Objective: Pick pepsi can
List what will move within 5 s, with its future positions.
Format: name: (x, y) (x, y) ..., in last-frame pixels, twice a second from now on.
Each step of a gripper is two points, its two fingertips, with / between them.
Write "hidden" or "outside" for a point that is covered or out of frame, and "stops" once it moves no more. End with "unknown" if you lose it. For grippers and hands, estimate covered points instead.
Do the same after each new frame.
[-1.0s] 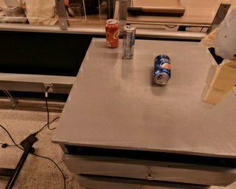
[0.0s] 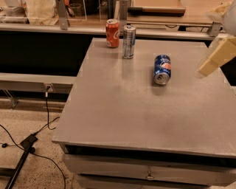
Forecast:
blue Pepsi can: (162, 70) (162, 70) (162, 70) (162, 70) (162, 70) (162, 70) (162, 70) (162, 70) (161, 70) (157, 69) (157, 61)
robot gripper with yellow fingers: (199, 75)/(207, 14) (190, 61)/(203, 8) (185, 61)/(203, 10) (166, 71)/(196, 28) (149, 69)/(185, 38) (144, 66)/(177, 39) (142, 64)/(176, 39) (138, 72)/(173, 52) (141, 72)/(169, 59) (145, 70)/(164, 61) (148, 60)/(164, 52)

